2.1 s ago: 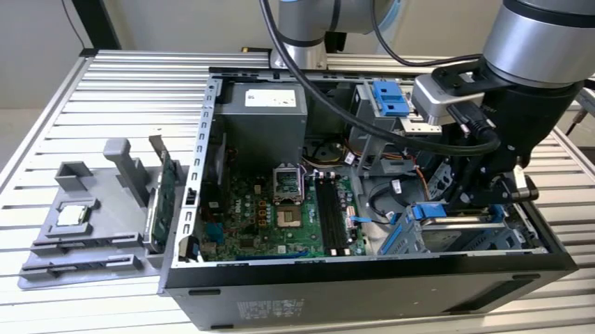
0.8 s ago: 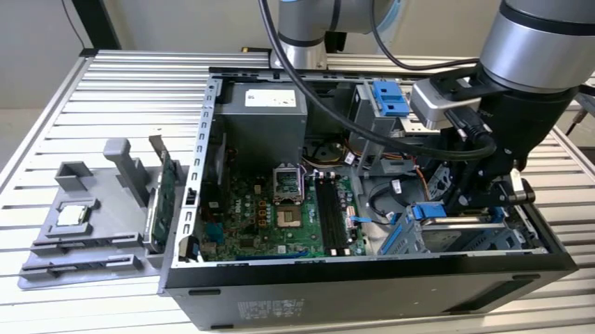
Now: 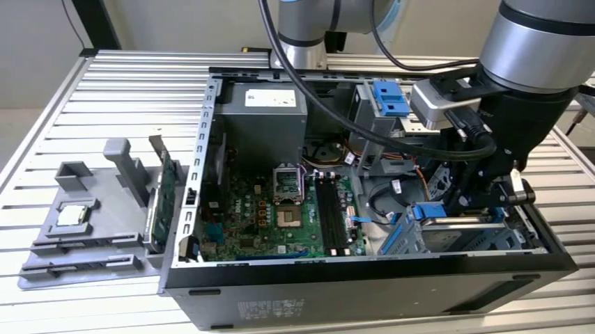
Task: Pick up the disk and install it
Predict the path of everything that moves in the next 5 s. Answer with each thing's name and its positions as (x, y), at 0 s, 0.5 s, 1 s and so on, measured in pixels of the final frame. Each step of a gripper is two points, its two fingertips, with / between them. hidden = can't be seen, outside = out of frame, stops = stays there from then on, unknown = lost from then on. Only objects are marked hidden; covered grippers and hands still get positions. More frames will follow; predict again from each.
gripper: (456, 208)/(456, 208) (455, 211)/(455, 211) (456, 211)/(456, 211) (442, 179)/(479, 235) (446, 173)/(484, 230) (452, 163)/(493, 221) (455, 158)/(497, 216) (470, 192)/(470, 192) stops

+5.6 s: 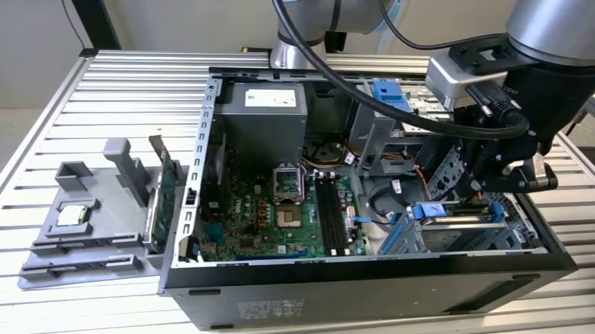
gripper: (467, 192)/(467, 192) (463, 194)/(463, 194) (462, 195)/(462, 195) (461, 197)/(461, 197) (458, 200)/(458, 200) (457, 202)/(457, 202) (459, 199)/(459, 199) (459, 198)/(459, 198) (459, 198)/(459, 198) (457, 199)/(457, 199) (454, 203)/(454, 203)

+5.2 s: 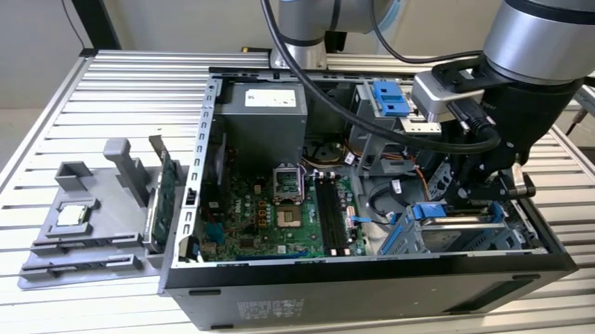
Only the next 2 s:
gripper: (454, 204)/(454, 204) (457, 199)/(457, 199) (467, 188)/(467, 188) (475, 179)/(475, 179) (477, 178)/(477, 178)

